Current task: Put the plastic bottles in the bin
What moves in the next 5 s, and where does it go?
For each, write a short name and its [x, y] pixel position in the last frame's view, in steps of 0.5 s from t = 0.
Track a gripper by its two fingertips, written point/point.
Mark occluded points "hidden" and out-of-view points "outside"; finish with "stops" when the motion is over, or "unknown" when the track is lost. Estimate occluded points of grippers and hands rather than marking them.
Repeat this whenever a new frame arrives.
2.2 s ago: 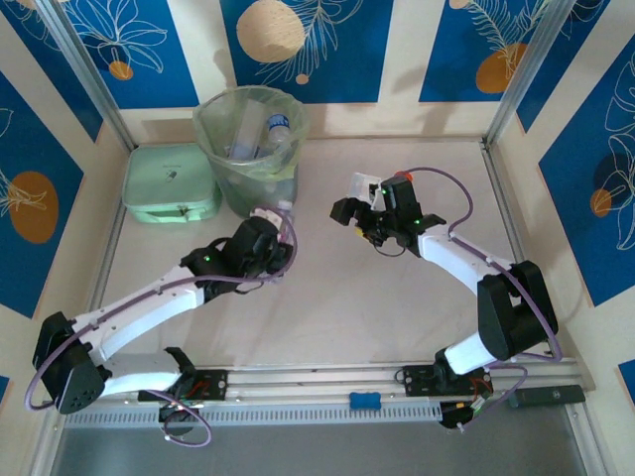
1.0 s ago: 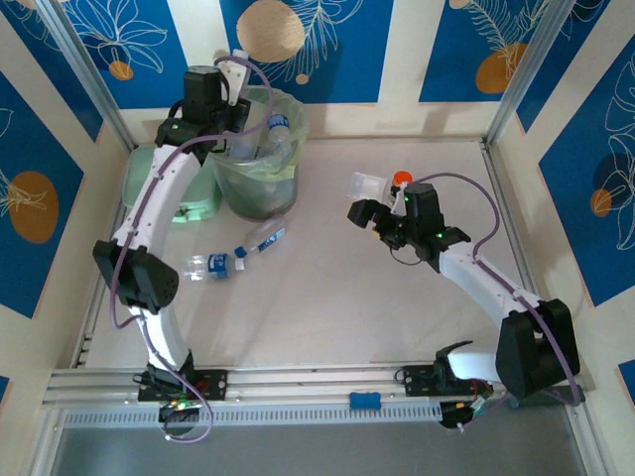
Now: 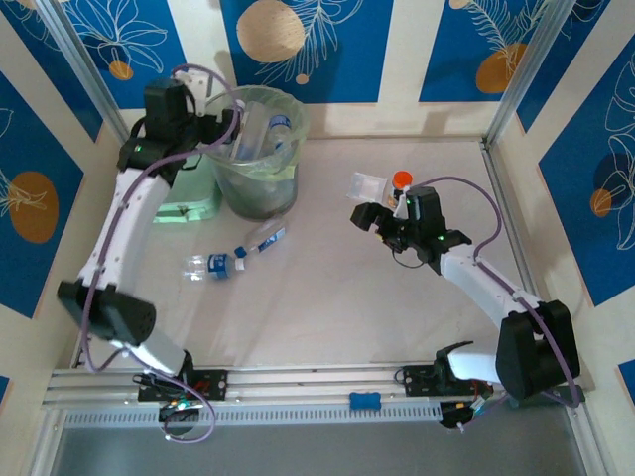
white-capped bottle with blue label: [212, 266] [212, 266] [212, 266] [215, 274] [219, 282] [228, 290] [235, 292] [242, 275] [251, 209] [256, 171] [260, 140]
robot's left gripper: [190, 109]/[231, 115] [193, 199]/[229, 194] [192, 234]/[225, 224] [197, 250]/[229, 239] [199, 268]/[230, 256] [217, 287]/[250, 282] [220, 298]/[248, 299] [230, 290]/[248, 290] [244, 219]/[262, 219] [254, 119]/[274, 124] [259, 97]/[277, 106]
robot's right gripper: [355, 217]/[378, 232] [345, 221]/[369, 236] [338, 217]/[362, 231] [338, 218]/[362, 232] [337, 219]/[362, 233] [331, 218]/[356, 231] [331, 217]/[356, 230] [332, 217]/[356, 230] [337, 217]/[361, 227] [339, 226]/[361, 232] [343, 225]/[366, 230]

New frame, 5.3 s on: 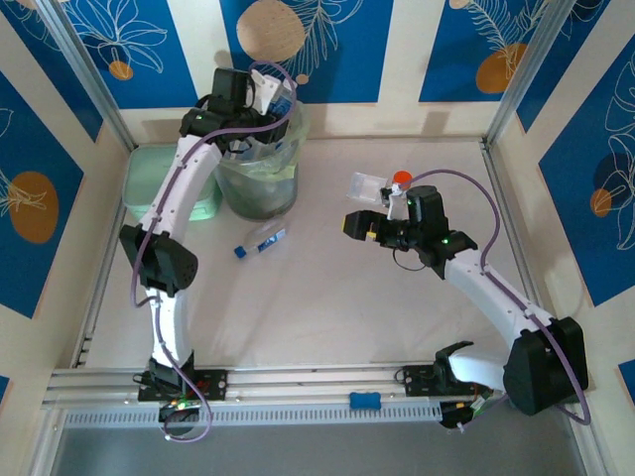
white-capped bottle with blue label: [262, 121] [258, 131] stops
clear bottle with blue cap: [263, 238] [263, 238] [263, 238] [263, 238] [263, 238] [263, 238] [267, 234] [270, 231] [271, 234] [259, 218] [242, 149]
robot's left gripper: [267, 117]/[283, 124] [258, 110]/[287, 122] [223, 116]/[259, 127] [226, 224]/[258, 228] [239, 239]/[270, 245] [252, 220]/[280, 229] [259, 232]/[282, 240] [268, 234]/[281, 239] [268, 234]/[281, 239] [259, 217]/[273, 222] [245, 142]/[262, 146]
robot's right gripper: [344, 224]/[368, 229] [345, 223]/[369, 228] [338, 225]/[362, 230] [325, 225]/[349, 231] [316, 227]/[340, 231] [319, 226]/[344, 231] [320, 226]/[345, 230] [325, 222]/[350, 228] [329, 221]/[354, 229] [331, 216]/[354, 224] [334, 216]/[356, 225]

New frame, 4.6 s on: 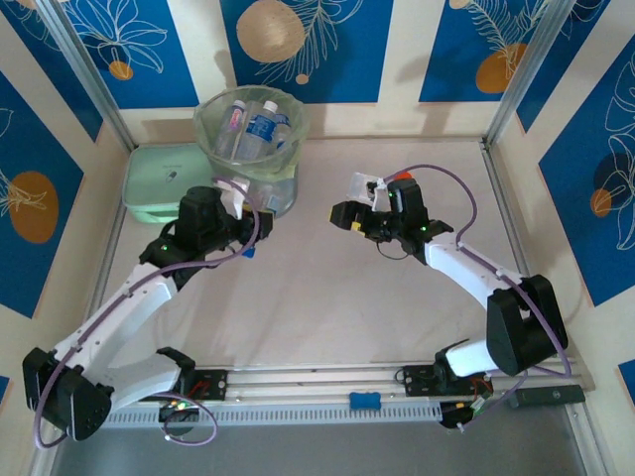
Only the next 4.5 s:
clear bottle with blue cap: [257, 215] [238, 133] [228, 99] [228, 115] [229, 127] stops
robot's left gripper: [257, 210]/[272, 215] [238, 127]/[255, 130] [220, 98]/[238, 97] [219, 118]/[236, 118] [205, 116]/[242, 116] [177, 127]/[219, 127] [180, 216]/[218, 214] [183, 226]/[219, 226] [186, 239]/[221, 241] [187, 230]/[223, 231]
robot's right gripper: [332, 216]/[354, 224] [335, 217]/[358, 226] [349, 213]/[372, 222] [358, 213]/[382, 222] [359, 213]/[382, 222] [375, 207]/[403, 216] [407, 213]/[439, 218] [407, 221]/[439, 224] stops

